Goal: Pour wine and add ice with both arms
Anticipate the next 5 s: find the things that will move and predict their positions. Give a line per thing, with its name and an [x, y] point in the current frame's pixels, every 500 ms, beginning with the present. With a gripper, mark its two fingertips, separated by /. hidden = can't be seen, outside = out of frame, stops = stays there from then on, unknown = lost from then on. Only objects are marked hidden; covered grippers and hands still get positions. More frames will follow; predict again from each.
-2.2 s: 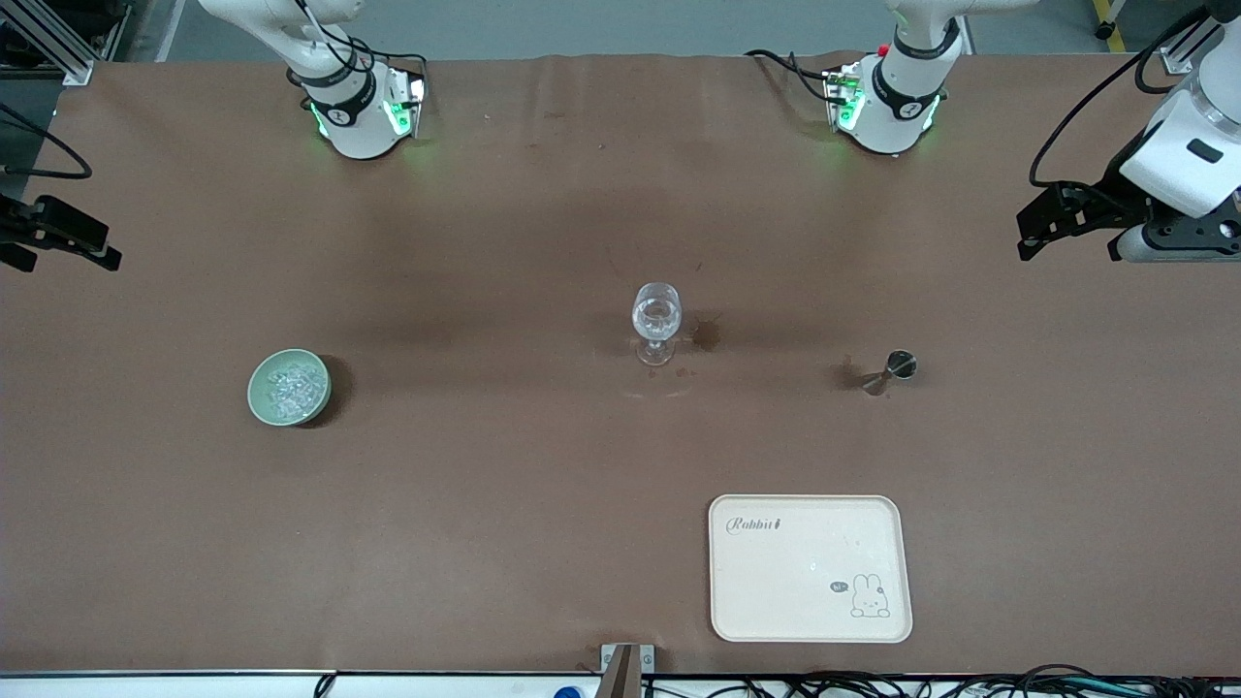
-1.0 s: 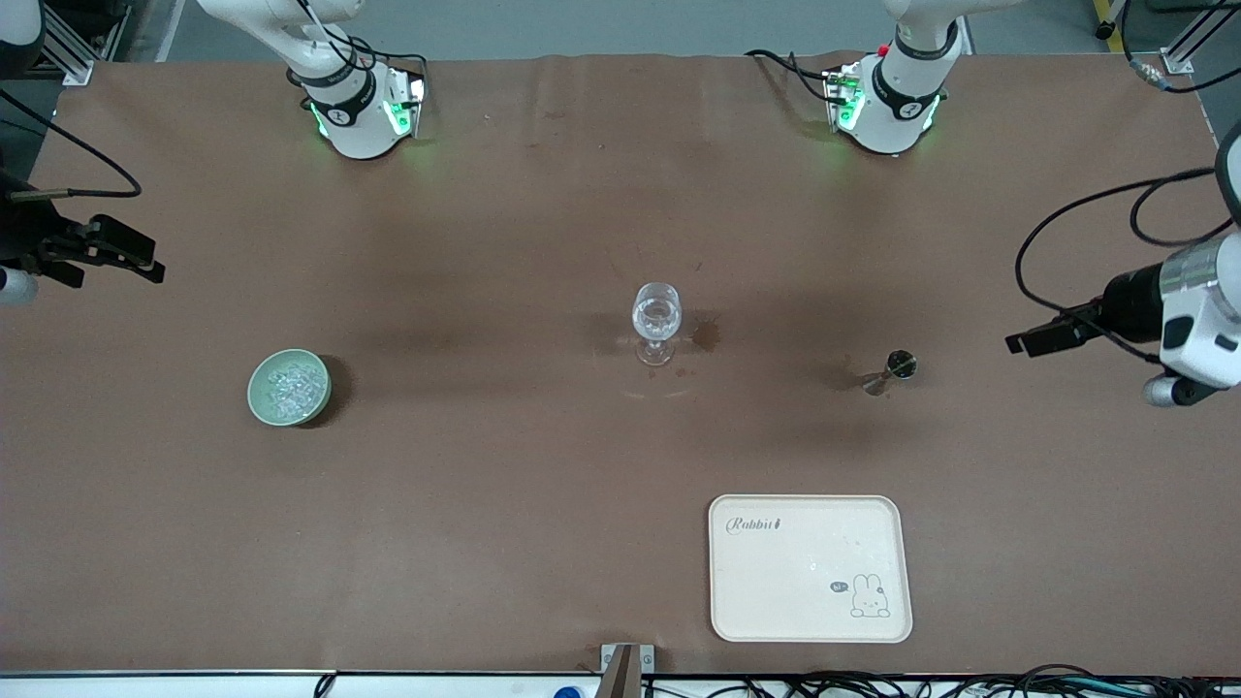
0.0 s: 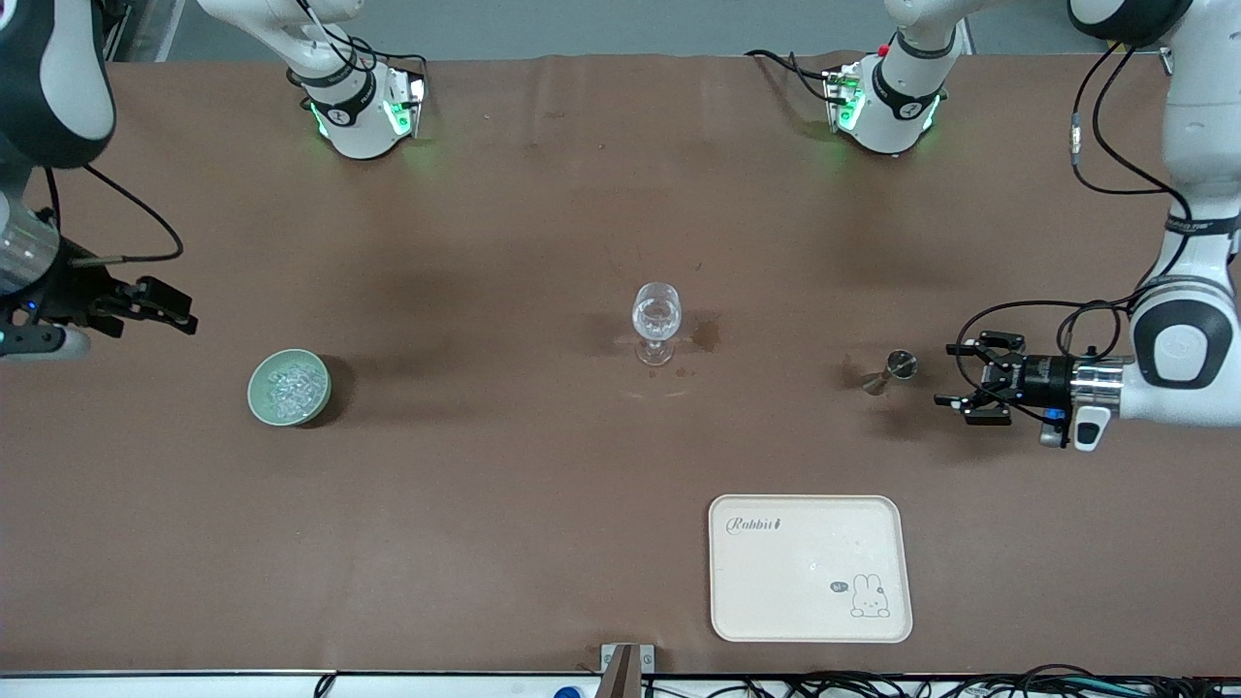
small metal jigger: [890, 372] [890, 372] [890, 372] [890, 372] [889, 372] [886, 372] [868, 365] [816, 341] [764, 316] [706, 297] [681, 292]
robot's left gripper: [935, 398]/[945, 351] [909, 404]/[917, 357] [893, 401]/[900, 360] [885, 395]/[891, 362] [880, 387]/[884, 364] [879, 380]/[881, 370] [865, 381]/[868, 370] [833, 370]/[836, 358] [770, 334]/[775, 321] [710, 311]/[714, 298] [703, 304]/[706, 291]
robot's right gripper: [123, 331]/[191, 328] [157, 365]/[218, 365] [203, 379]/[258, 380] [228, 388]/[280, 388] [244, 385]/[294, 386] [250, 387]/[300, 387] [257, 388]/[305, 388] [264, 388]/[306, 388] [275, 389]/[300, 389] [279, 389]/[293, 389] [236, 395]/[252, 395]

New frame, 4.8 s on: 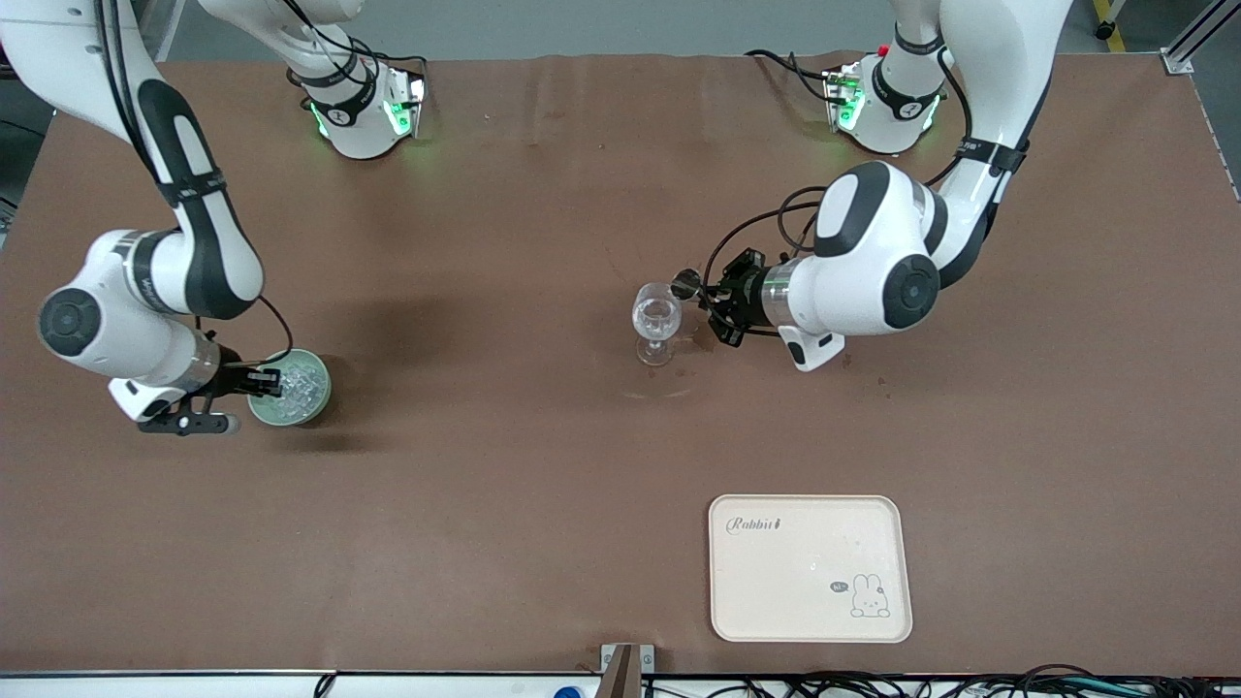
small metal jigger: [685, 291] [676, 292] [672, 286] [716, 329] [783, 438] [829, 529] [851, 546] stops
robot's left gripper: [703, 304]/[707, 291] [703, 306]/[706, 292] [690, 302]/[694, 289] [718, 340]/[722, 327] [781, 454]/[780, 439] [825, 549]/[819, 535] [847, 558]/[840, 545] [845, 552]/[839, 539] [849, 558]/[835, 530] [889, 563]/[866, 505] [925, 508]/[922, 448]
robot's right gripper: [262, 391]/[276, 391] [194, 394]/[212, 394] [123, 322]/[144, 322] [92, 254]/[114, 253] [94, 256]/[117, 255] [94, 257]/[116, 256] [122, 257]/[144, 257] [258, 271]/[279, 273] [480, 267]/[499, 272] [625, 275]/[642, 280] [647, 281]/[663, 285]

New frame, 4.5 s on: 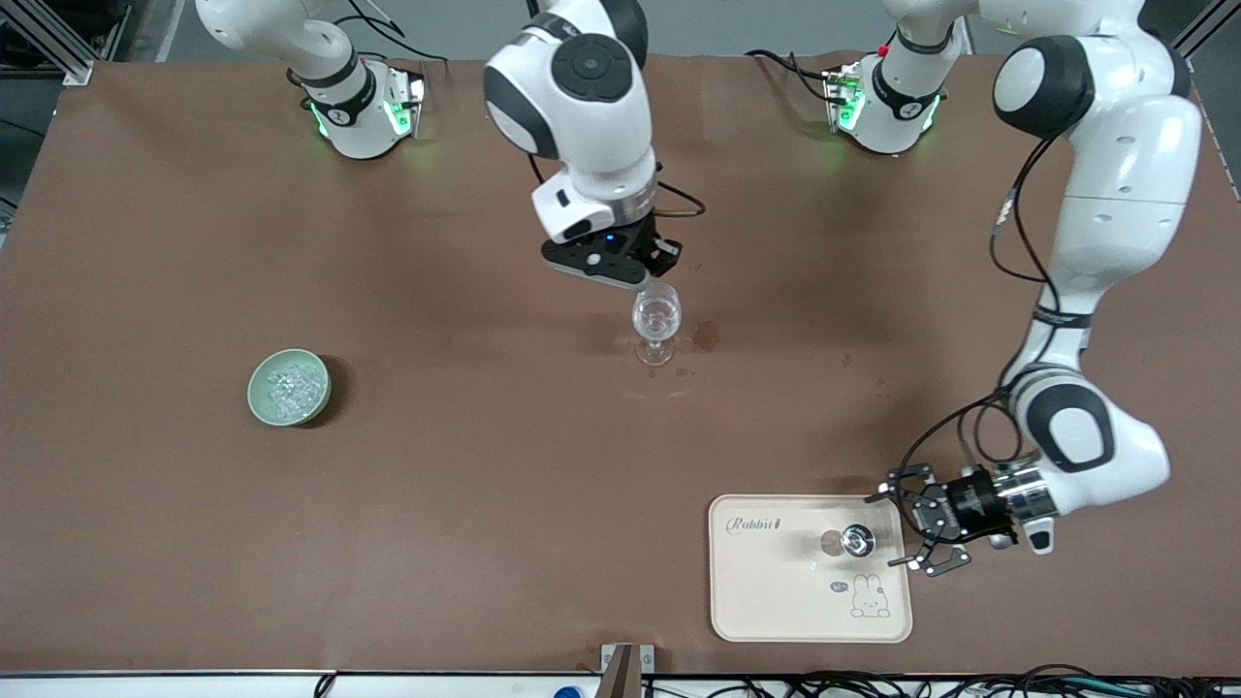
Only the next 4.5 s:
robot's left gripper: [889, 563]/[866, 505] [925, 508]/[921, 448] [961, 443]/[986, 395] [988, 382]/[1049, 356] [1025, 326]/[1105, 316] [1052, 261]/[1139, 256] [1048, 227]/[1134, 225] [1039, 217]/[1125, 217] [1040, 219]/[1126, 219] [1032, 229]/[1116, 229]
robot's right gripper: [625, 275]/[642, 280] [647, 281]/[663, 285] [647, 300]/[663, 304] [641, 295]/[675, 303] [620, 300]/[678, 315] [448, 334]/[517, 347] [196, 372]/[271, 382] [71, 345]/[144, 358] [89, 304]/[164, 310] [88, 272]/[166, 268]

